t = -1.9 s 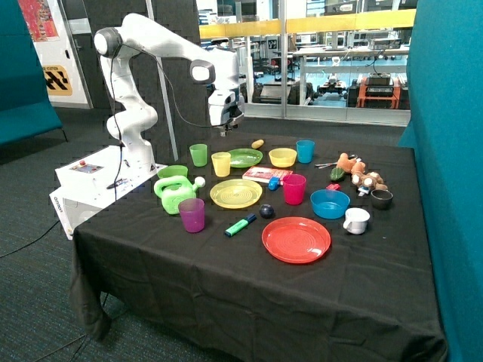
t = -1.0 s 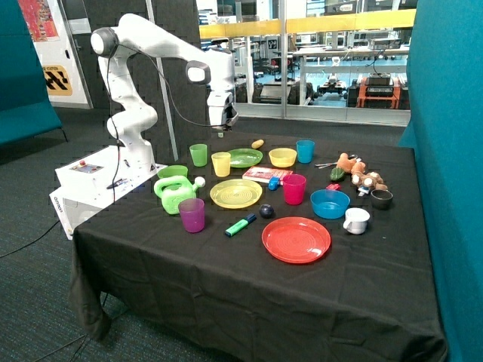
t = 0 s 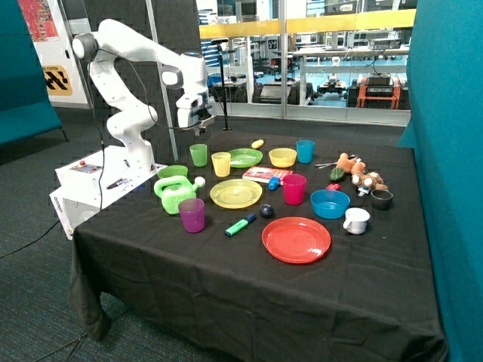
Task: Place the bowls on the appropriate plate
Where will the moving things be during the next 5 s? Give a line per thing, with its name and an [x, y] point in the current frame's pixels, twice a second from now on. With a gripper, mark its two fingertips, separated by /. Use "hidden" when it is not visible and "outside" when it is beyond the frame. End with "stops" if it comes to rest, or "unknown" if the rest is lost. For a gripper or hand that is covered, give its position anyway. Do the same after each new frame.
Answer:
gripper: [199, 135]/[203, 133] [184, 143]/[189, 141] [177, 151]/[183, 149] [174, 160]/[181, 157] [175, 165]/[182, 162] [178, 168]/[184, 165] [180, 170]/[186, 167] [182, 172]/[187, 169] [185, 172]/[187, 171] [185, 171]/[186, 171] [184, 165]/[184, 165]

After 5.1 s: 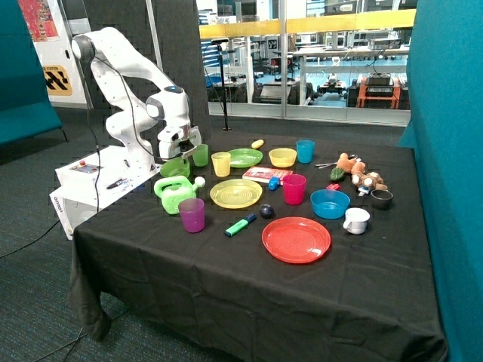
green bowl: [175, 168] [185, 159] [201, 149] [216, 142] [225, 138] [232, 138] [236, 142] [238, 148] [240, 150] stops
gripper: [185, 163]/[185, 163] [192, 154]/[193, 154] [208, 142]/[208, 142] [221, 135]/[222, 135] [229, 131]/[229, 131] [235, 132]/[235, 132] [238, 138]/[238, 137] [241, 142]/[241, 142] stops

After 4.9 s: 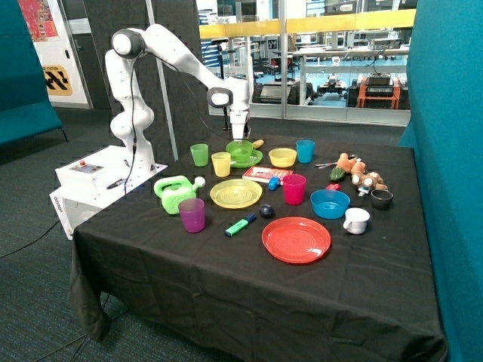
gripper: [242, 145]/[242, 144] [240, 144]/[240, 144] [238, 144]/[239, 143] [239, 142]/[239, 140] [242, 139]/[243, 135] [247, 139]/[249, 135] [252, 140]/[255, 135] [256, 143]/[260, 139] [257, 146]/[261, 142] [258, 147]/[263, 143] [262, 148]/[267, 144]

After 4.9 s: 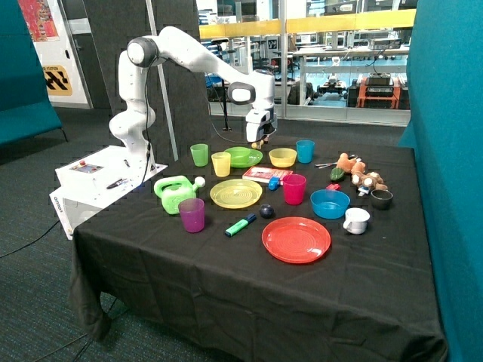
yellow bowl: [282, 158] [282, 158] [282, 158] [282, 158] [282, 158] [282, 158] [282, 158] [276, 156] [272, 154] [267, 149] [262, 143]
gripper: [261, 148]/[267, 144] [267, 148]/[272, 145] [268, 150]/[274, 146] [268, 153]/[274, 149] [268, 158]/[273, 154] [267, 161]/[273, 157] [267, 162]/[272, 159] [269, 160]/[269, 160] [266, 158]/[266, 158] [262, 150]/[262, 150] [257, 143]/[258, 143]

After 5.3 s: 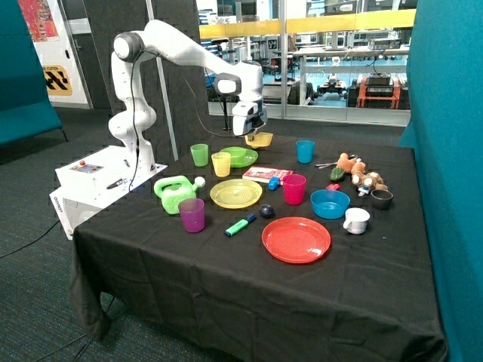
yellow bowl: [259, 140] [254, 143] [249, 147] [243, 156] [240, 166] [238, 174] [239, 178] [239, 181] stops
gripper: [252, 141]/[252, 140] [244, 143]/[245, 143] [237, 149]/[238, 149] [230, 158]/[230, 158] [227, 168]/[228, 168] [226, 177]/[226, 177] [228, 181]/[228, 181] [228, 184]/[228, 184] [226, 187]/[227, 187] stops

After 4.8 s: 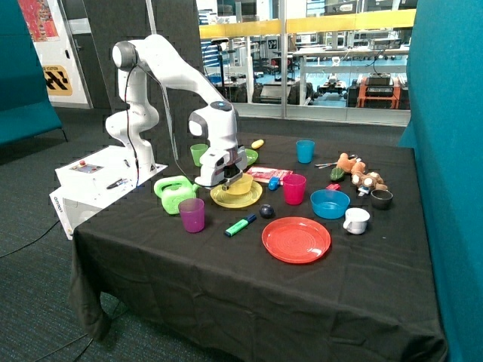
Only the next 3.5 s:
gripper: [226, 189]/[227, 188] [221, 190]/[228, 186] [218, 186]/[226, 180] [214, 178]/[223, 172] [213, 170]/[220, 165] [210, 162]/[217, 158] [207, 156]/[213, 151] [206, 150]/[211, 146]

